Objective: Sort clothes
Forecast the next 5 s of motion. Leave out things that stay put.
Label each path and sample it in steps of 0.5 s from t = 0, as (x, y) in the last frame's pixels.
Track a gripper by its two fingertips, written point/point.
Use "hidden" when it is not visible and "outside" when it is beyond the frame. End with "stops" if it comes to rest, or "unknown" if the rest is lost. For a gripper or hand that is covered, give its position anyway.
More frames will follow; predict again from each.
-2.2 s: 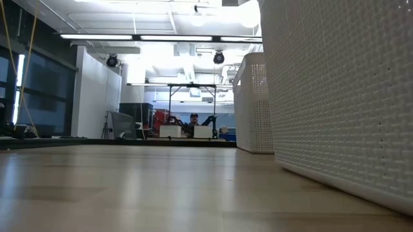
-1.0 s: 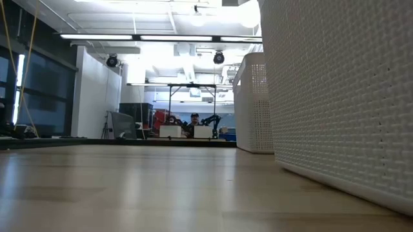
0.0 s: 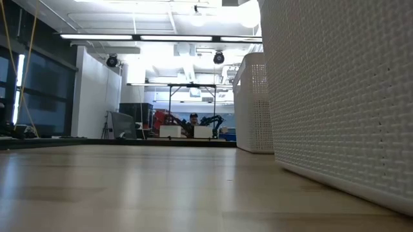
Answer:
robot's right gripper: (333, 6)/(333, 6) (321, 57)/(321, 57) (323, 67)/(323, 67) (327, 4)/(327, 4) (311, 39)/(311, 39) (317, 37)/(317, 37) (332, 7)/(332, 7) (330, 20)/(330, 20) (319, 31)/(319, 31) (307, 40)/(307, 40) (308, 50)/(308, 50)

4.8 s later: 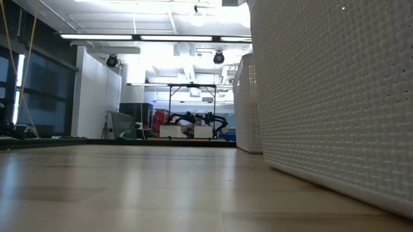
robot's left gripper: outside outside outside outside outside outside outside outside outside (115, 12)/(115, 12) (111, 34)/(111, 34)
robot's right gripper: (306, 48)/(306, 48) (317, 40)/(317, 40) outside (319, 5)/(319, 5) (298, 61)/(298, 61) (299, 69)/(299, 69) (314, 49)/(314, 49) (317, 33)/(316, 33) (316, 64)/(316, 64) (318, 71)/(318, 71) (318, 71)/(318, 71)

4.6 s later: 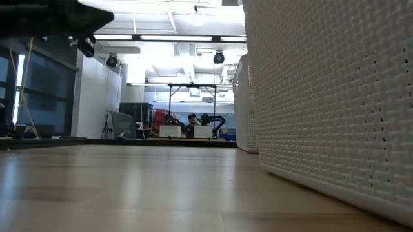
robot's left gripper: (115, 16)/(115, 16) (107, 29)/(107, 29) (99, 50)/(99, 50) (99, 53)/(99, 53) stops
robot's right gripper: (318, 71)/(318, 71) (318, 71)/(318, 71) (318, 71)/(318, 71) (318, 72)/(318, 72) (321, 72)/(320, 72) (329, 45)/(329, 45) (329, 55)/(329, 55) (328, 58)/(328, 58) stops

